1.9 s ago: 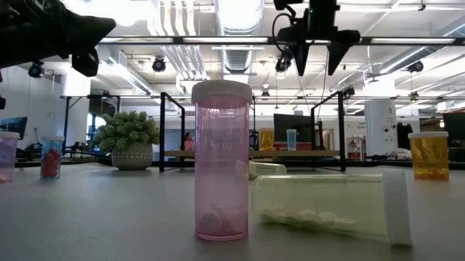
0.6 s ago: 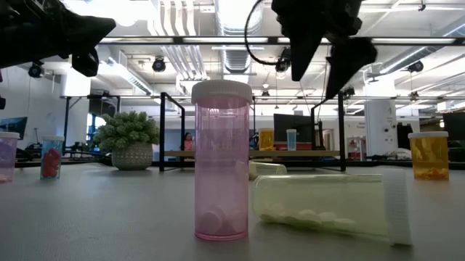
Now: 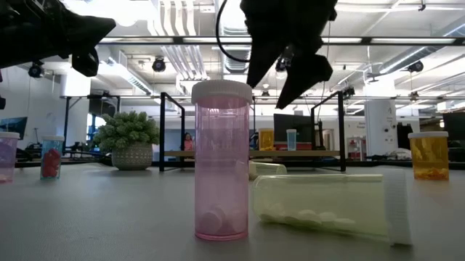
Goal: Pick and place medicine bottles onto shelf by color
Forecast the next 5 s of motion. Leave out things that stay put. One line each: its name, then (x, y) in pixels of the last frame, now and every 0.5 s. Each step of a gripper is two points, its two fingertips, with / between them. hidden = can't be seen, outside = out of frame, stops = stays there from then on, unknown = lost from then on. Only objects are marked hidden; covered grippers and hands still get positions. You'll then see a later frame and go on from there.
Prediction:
pale yellow pill bottle: (262, 172) (262, 172) (262, 172) (262, 172) (262, 172) (262, 172) (262, 172) (263, 172) (263, 172) (265, 164) (260, 130)
robot's left gripper: (115, 28)/(115, 28) (115, 28)/(115, 28) (115, 28)/(115, 28) (115, 28)/(115, 28) (115, 28)/(115, 28) (115, 28)/(115, 28) (115, 28)/(115, 28) (115, 28)/(115, 28) (115, 28)/(115, 28) (115, 28)/(115, 28) outside
robot's right gripper: (251, 89)/(278, 108) (253, 118)/(282, 128) (255, 151)/(286, 153) (255, 162)/(286, 162) (258, 164)/(286, 164) (261, 180)/(289, 178) (253, 179)/(282, 178) (258, 179)/(275, 178) (264, 180)/(273, 180) (267, 179)/(273, 179) (255, 129)/(261, 133)

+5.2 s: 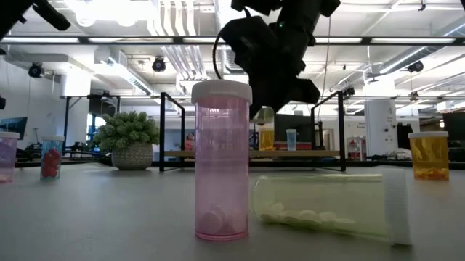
pale yellow pill bottle: (257, 115) (253, 107) (252, 106) (251, 106) (251, 106) (254, 105) (263, 62) (278, 30) (278, 44) (270, 52) (265, 50)
robot's left gripper: outside outside outside outside outside outside outside (214, 13)/outside (240, 48)/(241, 28) (253, 59)/(255, 39) (256, 50)/(258, 37)
robot's right gripper: (251, 118)/(257, 122) (245, 109)/(251, 114) (242, 108)/(248, 113) (242, 109)/(248, 113) (242, 109)/(248, 113) (245, 107)/(251, 113) (260, 65)/(263, 71) (279, 26)/(280, 34) (284, 48)/(285, 55) (269, 54)/(271, 60) (267, 53)/(268, 59)

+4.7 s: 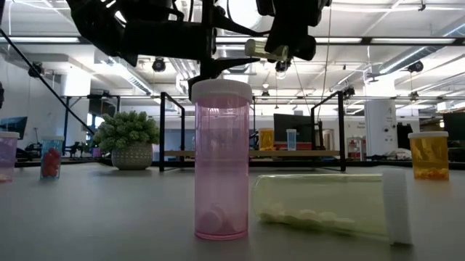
pale yellow pill bottle: (266, 51) (265, 49) (265, 48) (267, 47) (269, 53) (244, 80) (223, 98) (217, 114) (221, 131) (219, 127) (216, 139)
robot's left gripper: (257, 54)/(259, 34) (256, 50)/(257, 37) (256, 49)/(257, 35) (260, 41)/(261, 27) (261, 51)/(266, 40) (237, 76)/(242, 70) (220, 91)/(223, 88) (214, 97)/(215, 96) (214, 122)/(214, 122) (215, 115)/(215, 116) (210, 132)/(210, 133)
robot's right gripper: (268, 54)/(269, 60) (267, 53)/(268, 59) (268, 48)/(270, 60) (308, 22)/(307, 43) (329, 9)/(329, 24) (331, 7)/(331, 22) (330, 8)/(330, 22) (325, 16)/(326, 29) (315, 37)/(317, 48) (305, 64)/(308, 69) (309, 42)/(313, 49)

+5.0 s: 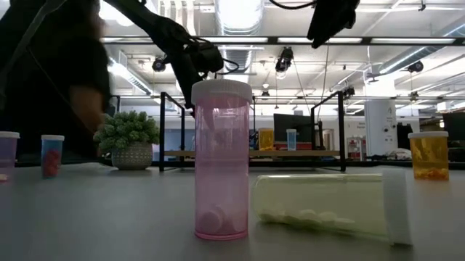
robot's right gripper: (309, 42)/(313, 49) (309, 38)/(312, 46) (292, 21)/(292, 29) outside (340, 34)/(331, 43) (339, 57)/(330, 64) (337, 70)/(328, 76) (336, 89)/(326, 93) (333, 109)/(328, 112) (341, 104)/(338, 109) (344, 108)/(340, 113)

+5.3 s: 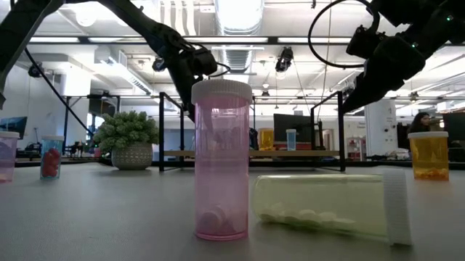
robot's left gripper: (206, 132)/(207, 133) (206, 131)/(208, 132) (219, 108)/(222, 109) (226, 72)/(230, 68) (221, 75)/(225, 67) (223, 61)/(233, 47) (145, 77)/(157, 67) (47, 79)/(60, 76) outside/(17, 114) outside/(9, 142) outside/(2, 149)

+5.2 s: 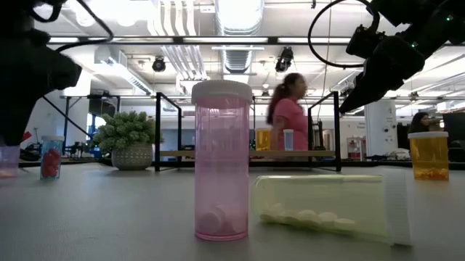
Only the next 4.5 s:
purple pill bottle: (6, 154) (79, 132) (152, 113) (194, 112) (204, 124) (208, 135) (214, 141) (222, 141) stops
robot's left gripper: outside/(5, 144) (54, 122)/(65, 116) (146, 109)/(156, 103) (190, 107)/(197, 103) (198, 119)/(198, 117) (199, 124)/(196, 124) (213, 132)/(210, 134) (227, 134)/(224, 136) stops

